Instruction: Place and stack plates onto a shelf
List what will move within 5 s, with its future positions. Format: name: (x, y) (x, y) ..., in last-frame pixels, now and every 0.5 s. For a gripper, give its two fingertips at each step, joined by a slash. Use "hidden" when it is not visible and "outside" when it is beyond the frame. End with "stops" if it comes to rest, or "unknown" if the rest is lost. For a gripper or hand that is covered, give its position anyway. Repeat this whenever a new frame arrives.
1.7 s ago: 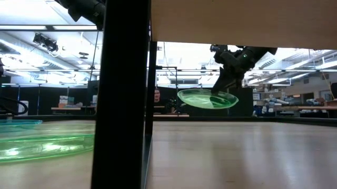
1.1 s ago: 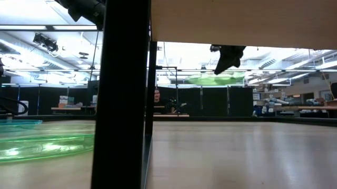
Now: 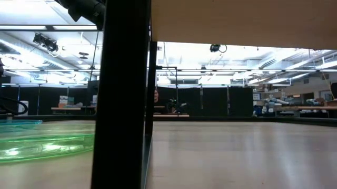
left gripper: (126, 40)/(126, 35) (126, 40)/(126, 35) (126, 40)/(126, 35) (126, 40)/(126, 35) (126, 40)/(126, 35) (126, 40)/(126, 35) (126, 40)/(126, 35) (125, 41)/(125, 36) (106, 65)/(108, 62) (75, 89)/(79, 88) (45, 104)/(52, 103)

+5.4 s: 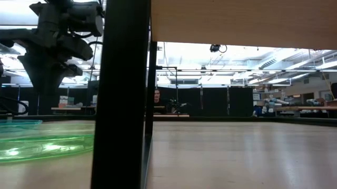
blue transparent plate: (14, 125) (14, 125) (14, 125) (16, 125) (19, 125) (21, 124) (25, 111) (41, 84) (74, 38) hidden hidden
left gripper: (41, 101)/(52, 100) (32, 110)/(46, 108) (27, 120)/(40, 119) (28, 120)/(38, 120) (28, 121)/(35, 121) (28, 122)/(33, 122) (39, 101)/(43, 103) (57, 72)/(61, 75) (87, 30)/(92, 33) outside outside

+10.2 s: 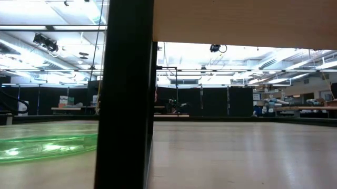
green transparent plate: (45, 143) (45, 143) (45, 143) (45, 143) (45, 143) (45, 143) (45, 143) (45, 138) (43, 90) (24, 61) (31, 59)
left gripper: outside outside (41, 110)/(28, 106) (40, 121)/(22, 114) (40, 129)/(21, 120) (41, 131)/(26, 125) (42, 134)/(32, 129) (36, 130)/(27, 126) (30, 108)/(21, 106) (16, 93)/(8, 93) (23, 87)/(15, 87)

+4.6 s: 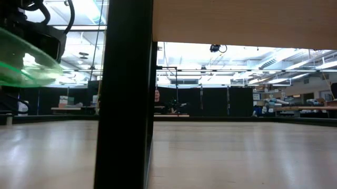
green transparent plate: (18, 61) (35, 59) (82, 68) (128, 60) (146, 39) (154, 42) (162, 45) (166, 46) stops
left gripper: (12, 92)/(4, 92) (26, 86)/(17, 86) (65, 79)/(60, 80) (114, 64)/(112, 66) (135, 47)/(134, 50) (139, 49)/(138, 52) (143, 50)/(142, 54) (146, 51)/(145, 55) stops

